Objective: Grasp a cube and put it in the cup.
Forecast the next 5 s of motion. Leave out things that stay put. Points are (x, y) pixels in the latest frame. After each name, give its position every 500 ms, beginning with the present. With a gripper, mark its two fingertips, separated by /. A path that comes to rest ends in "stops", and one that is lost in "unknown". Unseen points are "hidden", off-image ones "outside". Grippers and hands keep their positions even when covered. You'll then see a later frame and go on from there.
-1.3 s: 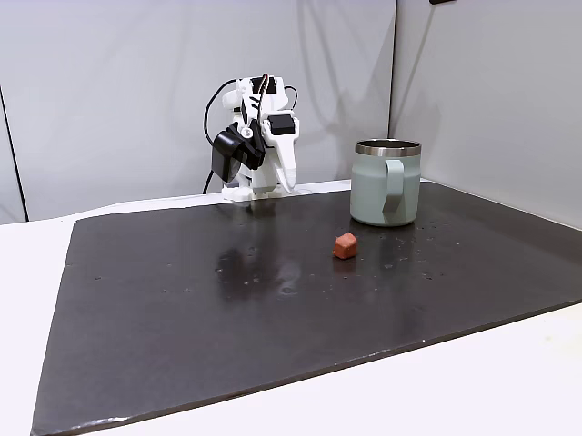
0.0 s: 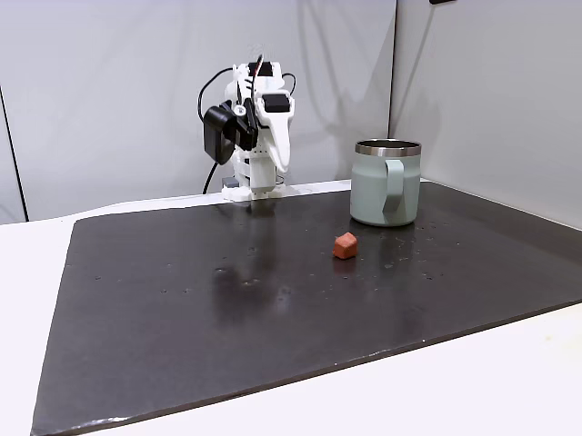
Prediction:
small red cube: (345, 245) (345, 245) (345, 245) (345, 245) (345, 245) (345, 245) (345, 245) (345, 245) (345, 245) (341, 243) (343, 215)
white robot gripper: (286, 168)/(283, 172) (300, 143)/(297, 148) (322, 153)/(315, 163) (339, 168)/(323, 176) (354, 183)/(330, 186) (369, 198)/(336, 197) (363, 220)/(330, 214) (359, 243)/(326, 233) (358, 262)/(328, 247) (351, 249)/(335, 242) (353, 221)/(337, 214)

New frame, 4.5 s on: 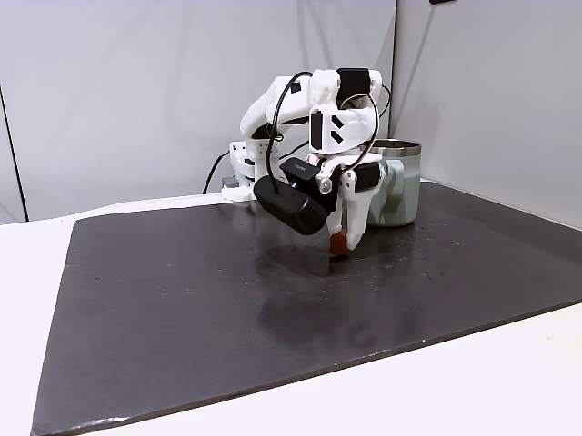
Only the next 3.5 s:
small red cube: (341, 243) (343, 215) (338, 112) (342, 99) (368, 110) (380, 123) hidden hidden
white robot gripper: (351, 249)/(335, 242) (353, 221)/(337, 214) (348, 110)/(332, 114) (353, 97)/(336, 102) (378, 110)/(361, 112) (390, 123)/(374, 124) (400, 124)/(372, 127) (406, 123)/(369, 127)

